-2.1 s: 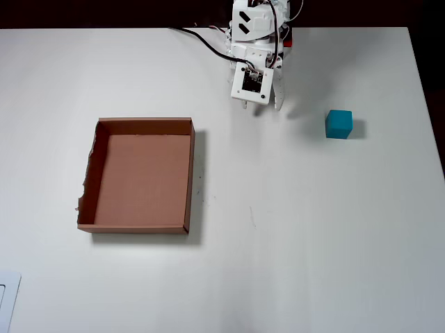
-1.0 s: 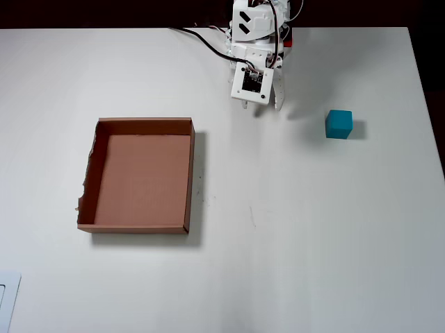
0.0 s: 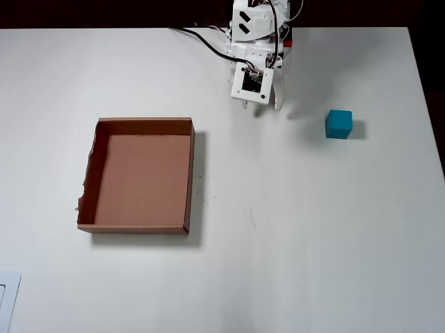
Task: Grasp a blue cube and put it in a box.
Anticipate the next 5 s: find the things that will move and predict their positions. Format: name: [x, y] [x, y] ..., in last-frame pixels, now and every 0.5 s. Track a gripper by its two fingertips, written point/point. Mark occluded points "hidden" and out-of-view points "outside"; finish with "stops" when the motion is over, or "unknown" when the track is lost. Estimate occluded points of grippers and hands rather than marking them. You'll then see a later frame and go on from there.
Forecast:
gripper: [261, 99]/[254, 105] [260, 99]/[251, 107] [264, 83]/[256, 91] [278, 69]/[268, 81] [312, 71]/[303, 85] [329, 95]/[319, 110] [329, 110]/[317, 130] [331, 118]/[320, 137] [333, 122]/[325, 135] [334, 121]/[330, 128] [335, 122]/[333, 125]

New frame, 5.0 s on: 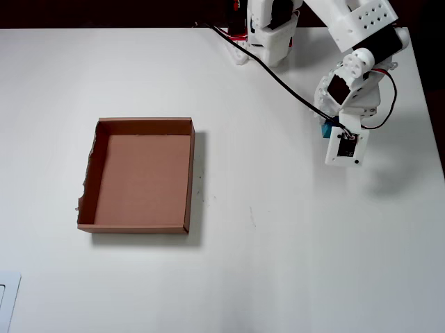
blue cube: [335, 124] [334, 124] [332, 123] hidden [265, 137] [184, 130] [136, 145] [138, 151] [140, 157] [141, 164] [141, 164]
gripper: [335, 122]/[333, 125] [335, 122]/[333, 123] [333, 122]/[332, 123] [323, 128]/[321, 129] [266, 136]/[264, 137] [182, 129]/[179, 129] [140, 146]/[138, 145] [140, 158]/[138, 158] [147, 165]/[145, 165] stops

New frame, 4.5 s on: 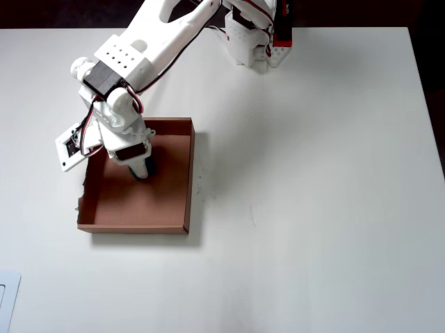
gripper: [145, 166]/[143, 166] [145, 166]/[143, 166] [145, 167]/[132, 165] [145, 168]/[126, 164] [135, 161]/[114, 157] [135, 141]/[112, 138] [151, 117]/[126, 117] [157, 110]/[137, 109] [173, 99]/[154, 97] [186, 99]/[170, 96] [193, 106]/[177, 104]

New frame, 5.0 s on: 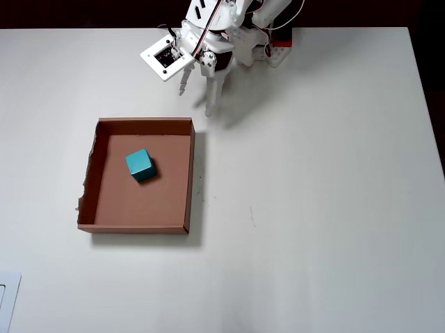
gripper: [193, 106]/[177, 104] [230, 119]/[217, 123] [257, 111]/[248, 117] [261, 102]/[253, 108] stops

